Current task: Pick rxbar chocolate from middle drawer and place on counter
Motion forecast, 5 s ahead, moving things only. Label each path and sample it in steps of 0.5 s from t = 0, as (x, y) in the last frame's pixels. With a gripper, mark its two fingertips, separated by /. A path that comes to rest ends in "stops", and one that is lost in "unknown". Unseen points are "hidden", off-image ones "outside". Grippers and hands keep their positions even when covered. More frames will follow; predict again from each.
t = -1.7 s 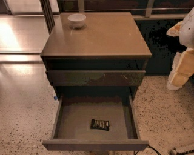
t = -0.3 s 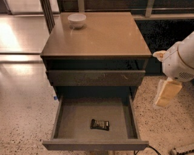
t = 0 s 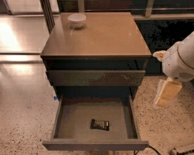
robot gripper: (153, 55)/(158, 107) (145, 60)/(151, 109) (134, 64)/(140, 110) (125, 70)/(132, 113) (118, 78)/(124, 118) (110, 90)/(117, 127) (107, 96)/(113, 132) (106, 99)/(113, 133) (103, 100)/(110, 132) (101, 101)/(108, 130) (99, 101)/(106, 130)

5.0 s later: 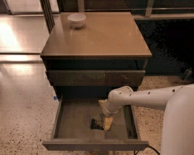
robot gripper: (99, 101)/(106, 130) (96, 106)/(105, 133) (96, 107)/(105, 135) (98, 109)/(105, 136) (97, 110)/(104, 136) (96, 111)/(102, 136) (96, 111)/(102, 137) (97, 111)/(102, 138) (97, 111)/(100, 135) (96, 112)/(100, 135) (97, 115)/(99, 132)

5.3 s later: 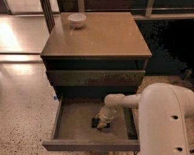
black rxbar chocolate bar: (101, 123) (102, 118) (103, 113) (104, 96) (105, 91) (105, 83) (104, 66) (102, 62) (97, 52) (95, 46) (96, 46)
robot gripper: (97, 117)/(99, 128) (97, 113)/(100, 123) (97, 108)/(101, 117) (96, 93)/(102, 102) (97, 87)/(103, 96) (97, 80)/(103, 90) (95, 62)/(103, 73) (94, 58)/(101, 69) (89, 48)/(97, 58) (86, 40)/(95, 50) (88, 41)/(96, 51)

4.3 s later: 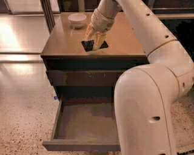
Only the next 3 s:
robot gripper: (85, 40)/(94, 50) (87, 41)/(95, 51) (90, 41)/(96, 51) (91, 41)/(97, 51) (91, 41)/(96, 51) (90, 40)/(95, 50) (89, 40)/(95, 49)

